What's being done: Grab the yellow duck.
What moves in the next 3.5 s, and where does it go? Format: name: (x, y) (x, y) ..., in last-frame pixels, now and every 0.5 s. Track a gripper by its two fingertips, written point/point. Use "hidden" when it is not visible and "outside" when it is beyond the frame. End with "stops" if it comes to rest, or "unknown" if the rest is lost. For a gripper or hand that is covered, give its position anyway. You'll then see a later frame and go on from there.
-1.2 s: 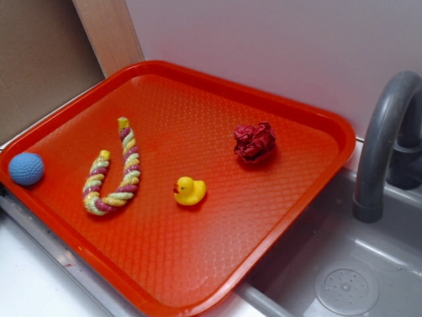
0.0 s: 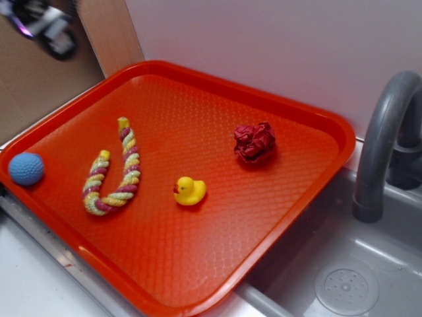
yellow rubber duck: (190, 192) (190, 192) (190, 192) (190, 192) (191, 195) (184, 195) (158, 141) (90, 27)
robot's right gripper: (32, 26)/(56, 39) (112, 82)/(142, 103) (142, 141)/(174, 171) (171, 166)/(208, 197) (187, 176)/(222, 203) (192, 190)/(216, 212) (170, 124)/(195, 139) (93, 8)/(119, 13)

